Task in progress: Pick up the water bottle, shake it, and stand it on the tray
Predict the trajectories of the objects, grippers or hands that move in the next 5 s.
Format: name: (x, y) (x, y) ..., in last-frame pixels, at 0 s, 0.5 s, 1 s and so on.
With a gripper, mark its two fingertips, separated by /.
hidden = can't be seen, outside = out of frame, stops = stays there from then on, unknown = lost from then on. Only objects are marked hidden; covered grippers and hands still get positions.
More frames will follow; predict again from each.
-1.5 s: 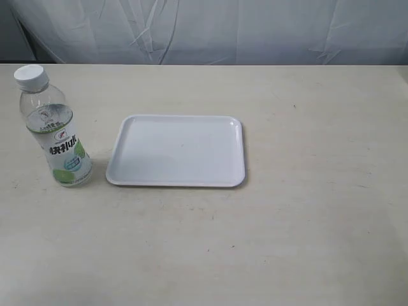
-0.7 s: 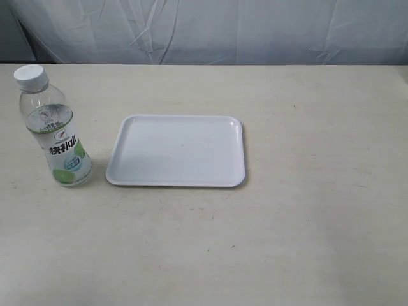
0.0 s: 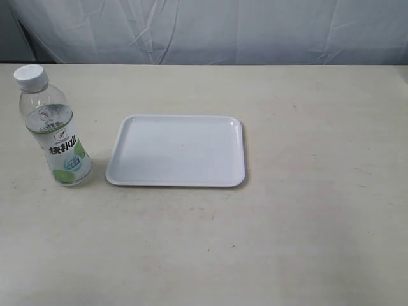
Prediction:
robot's right gripper: outside outside (104, 59)/(133, 26) (42, 83)/(75, 55) (16, 103)/(48, 74) (23, 98)/(58, 71) (15, 100)/(66, 65) (16, 104)/(68, 68) (22, 137)/(71, 101) (7, 129)/(58, 93) (20, 120)/(60, 99)

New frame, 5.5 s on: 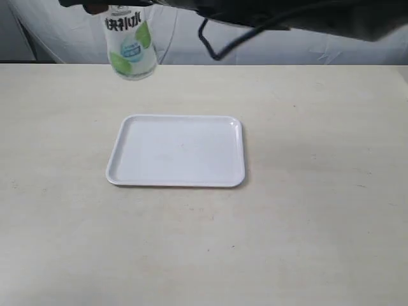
clear water bottle with white cap: (121, 8) (172, 75) (185, 101) (175, 36) (151, 48) (123, 80) (152, 97) (93, 119) (174, 101) (180, 107) (187, 97)
robot's right gripper: outside outside (141, 44)/(194, 17) (140, 45)/(195, 15) (125, 92)/(174, 65) (137, 68)/(186, 43) (190, 81)/(235, 56) (84, 108)/(132, 76) (75, 117)/(121, 85) (169, 100)/(210, 74) (179, 61)/(225, 50)

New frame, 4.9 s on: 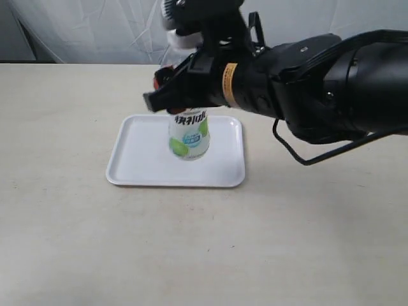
robot's right gripper: (161, 79)/(206, 61) (184, 60)/(229, 50) (160, 89)/(198, 77) (150, 98)/(199, 81) outside outside (326, 11)/(328, 10) outside outside outside outside

